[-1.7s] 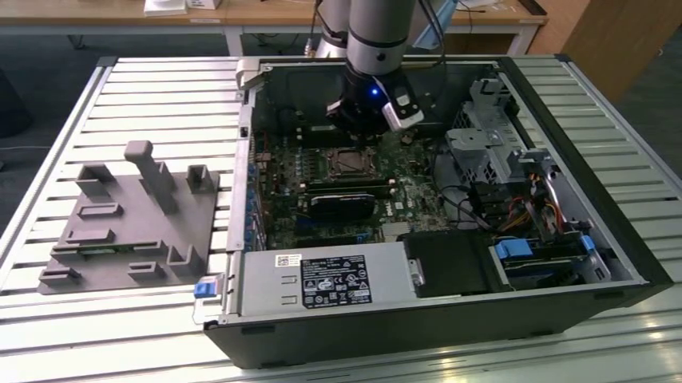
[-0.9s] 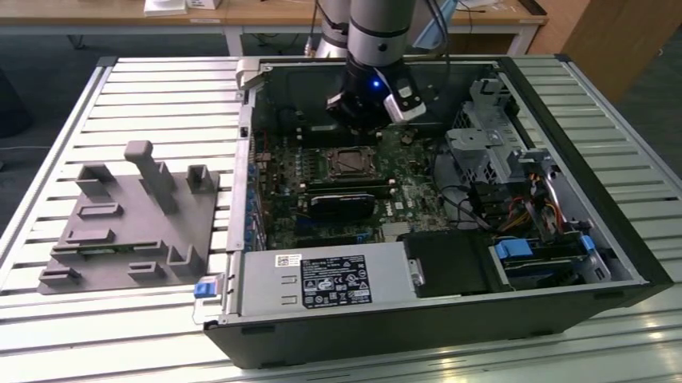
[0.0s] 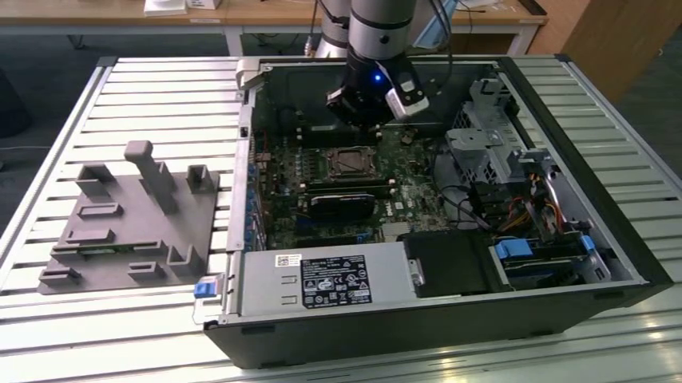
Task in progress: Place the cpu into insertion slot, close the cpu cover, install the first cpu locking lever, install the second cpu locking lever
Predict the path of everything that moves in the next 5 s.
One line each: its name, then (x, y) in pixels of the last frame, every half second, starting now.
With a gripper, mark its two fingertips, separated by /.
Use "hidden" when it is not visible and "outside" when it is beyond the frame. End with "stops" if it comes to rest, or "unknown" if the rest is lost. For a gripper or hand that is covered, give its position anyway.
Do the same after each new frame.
gripper: (361, 145)/(361, 145) (362, 150)/(362, 150) (363, 155)/(363, 155) (363, 158)/(363, 158) (363, 160)/(363, 160) (364, 165)/(364, 165) (364, 165)/(363, 165) (364, 165)/(363, 165) (363, 161)/(363, 161) (363, 163)/(363, 163) (363, 166)/(363, 166)

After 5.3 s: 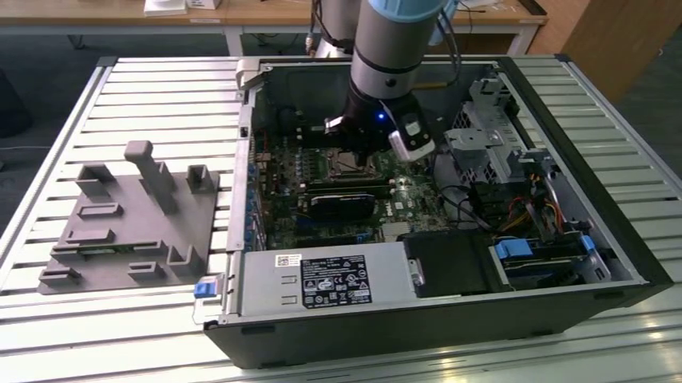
gripper: (360, 168)/(360, 168) (358, 171)/(357, 171) (347, 174)/(346, 174) (343, 176)/(343, 176) stops

